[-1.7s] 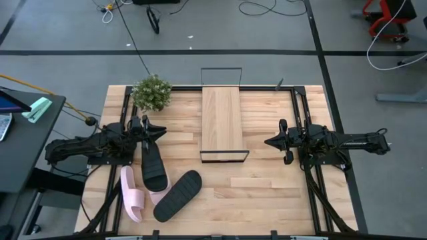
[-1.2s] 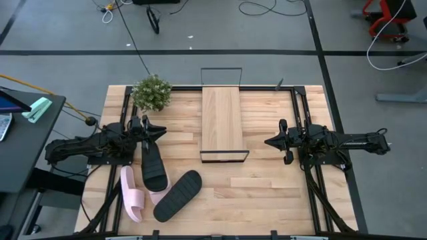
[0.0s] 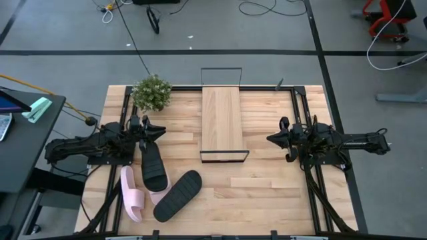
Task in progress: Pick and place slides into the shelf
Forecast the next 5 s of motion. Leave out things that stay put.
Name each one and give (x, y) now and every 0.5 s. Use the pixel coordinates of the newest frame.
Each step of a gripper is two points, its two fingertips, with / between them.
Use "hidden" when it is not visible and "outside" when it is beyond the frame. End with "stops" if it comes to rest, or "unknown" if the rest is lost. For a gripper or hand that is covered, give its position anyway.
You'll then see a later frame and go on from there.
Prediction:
robot's left gripper: (166, 128)/(166, 131) (168, 120)/(168, 124) (184, 107)/(184, 111) (186, 95)/(187, 98) (187, 102)/(187, 105) (188, 126)/(188, 130) (172, 143)/(172, 151) (160, 141)/(159, 148) (148, 150)/(147, 155) (147, 156)/(146, 160) (150, 165)/(150, 169)
robot's right gripper: (266, 138)/(266, 138) (274, 132)/(273, 132) (289, 116)/(289, 115) (280, 93)/(280, 92) (257, 104)/(257, 103) (245, 118)/(245, 113) (233, 123)/(233, 118) (217, 129)/(218, 125) (210, 135)/(212, 131) stops

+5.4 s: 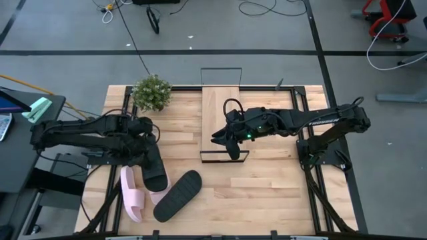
black slide sandal: (154, 167) (154, 167) (154, 167) (154, 167) (155, 169) (169, 152) (190, 126) (216, 125) (228, 128) (229, 131) (233, 141)
robot's left gripper: (150, 167)/(150, 170) (150, 167)/(149, 170) (152, 155)/(153, 159) (149, 164)/(150, 167) (151, 172)/(150, 173) (166, 158)/(166, 158) (192, 124)/(192, 124) (220, 128)/(220, 128) (233, 132)/(233, 132) (234, 135)/(234, 135) (236, 145)/(236, 145)
robot's right gripper: (211, 141)/(212, 136) (211, 141)/(212, 136) (211, 140)/(212, 135) (211, 140)/(212, 135) (211, 140)/(212, 136) (213, 140)/(214, 135) (234, 134)/(235, 129) (256, 120)/(257, 115) (263, 124)/(264, 119) stops

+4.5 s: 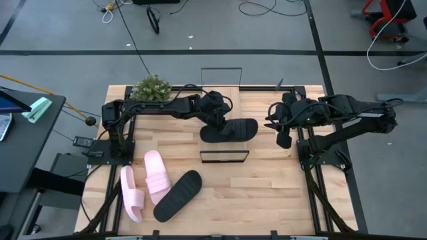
black slide sandal: (229, 131) (233, 141) (229, 141) (228, 143) (228, 145) (227, 147) stops
robot's left gripper: (234, 135)/(234, 135) (236, 145)/(236, 145) (234, 144)/(234, 144) (233, 145)/(233, 145) (233, 147)/(234, 147) (234, 151)/(234, 151) (233, 151)/(234, 151) (232, 151)/(235, 152) (223, 152)/(230, 154) (222, 149)/(230, 151) (214, 134)/(221, 138)

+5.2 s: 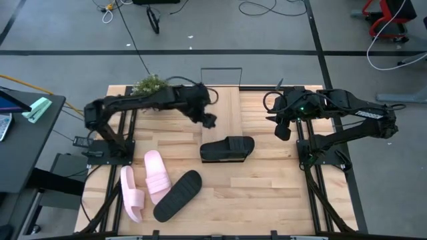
robot's left gripper: (207, 123)/(214, 127) (195, 118)/(204, 122) (190, 144)/(199, 149) (177, 161)/(185, 170) (160, 176)/(167, 188) (157, 191)/(164, 202) (157, 203)/(164, 213) (157, 200)/(164, 211) (158, 197)/(165, 207) (158, 198)/(164, 208) (155, 202)/(161, 211)
robot's right gripper: (266, 118)/(268, 113) (264, 122)/(265, 116) (253, 142)/(252, 136) (231, 176)/(231, 172) (222, 202)/(222, 197) (212, 213)/(211, 207) (212, 209)/(211, 199) (211, 207)/(210, 196) (213, 210)/(211, 199) (209, 203)/(206, 192) (201, 189)/(204, 177)

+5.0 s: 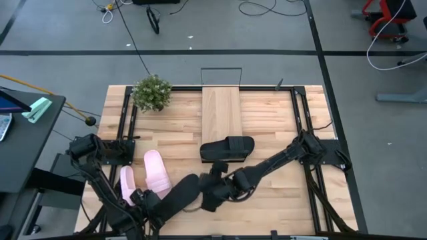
black slide sandal: (176, 199) (176, 199) (176, 199) (176, 198) (175, 198) (174, 198) (174, 197) (179, 189) (187, 164) (207, 141) (230, 119)
robot's left gripper: (155, 202)/(161, 211) (155, 202)/(161, 210) (155, 202)/(161, 210) (155, 203)/(161, 211) (154, 204)/(160, 212) (154, 204)/(160, 212) (154, 204)/(160, 212) (153, 207)/(159, 216) (158, 208)/(162, 216) (164, 190)/(167, 198) (160, 139)/(163, 143)
robot's right gripper: (201, 189)/(204, 177) (197, 186)/(204, 178) (197, 189)/(204, 184) (192, 187)/(199, 183) (192, 180)/(199, 177) (190, 179)/(197, 176) (191, 178)/(193, 177) (193, 176)/(194, 174) (206, 152)/(206, 150) (239, 117)/(239, 115) (256, 105)/(256, 103)

